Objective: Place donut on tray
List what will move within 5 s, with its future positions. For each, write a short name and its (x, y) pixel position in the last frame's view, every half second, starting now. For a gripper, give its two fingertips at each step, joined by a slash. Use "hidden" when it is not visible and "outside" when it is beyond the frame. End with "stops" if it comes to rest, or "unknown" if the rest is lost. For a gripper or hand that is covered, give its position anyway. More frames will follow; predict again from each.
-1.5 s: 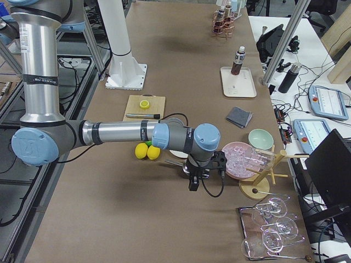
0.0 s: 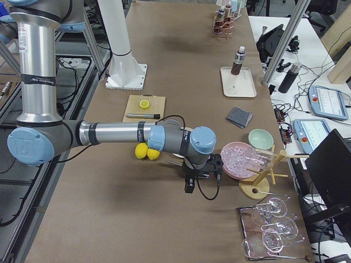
black robot gripper: (189, 193)/(189, 189) (188, 185)/(188, 181) (186, 176)/(187, 172) (185, 168)/(186, 164) (182, 164)/(183, 159) (179, 159)/(181, 154) (178, 159)/(179, 154) (177, 160)/(178, 155) (177, 161)/(178, 156) stops

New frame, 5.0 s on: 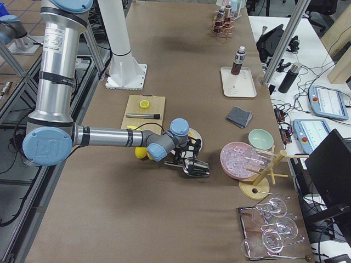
white plate: (185, 142) (185, 141) (185, 139) (192, 127) (199, 112) (211, 99) (220, 92) (228, 86) (235, 83) (239, 82) (239, 83)
yellow donut: (186, 139) (186, 137) (186, 136) hidden hidden hidden hidden hidden hidden (240, 80) (240, 80)
black robot gripper: (176, 163)/(177, 158) (177, 160)/(178, 156) (177, 158)/(178, 154) (185, 146)/(186, 142) (193, 133)/(194, 130) (207, 119)/(208, 115) (215, 108)/(216, 105) (220, 99)/(221, 96) (228, 93)/(229, 90) (235, 90)/(236, 87) (236, 90)/(236, 88)

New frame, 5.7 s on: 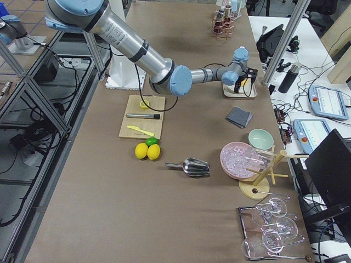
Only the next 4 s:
black robot gripper: (236, 93)/(237, 88) (235, 97)/(236, 92) (228, 107)/(228, 103) (211, 129)/(211, 125) (197, 152)/(197, 148) (190, 177)/(190, 173) (184, 198)/(184, 194) stops

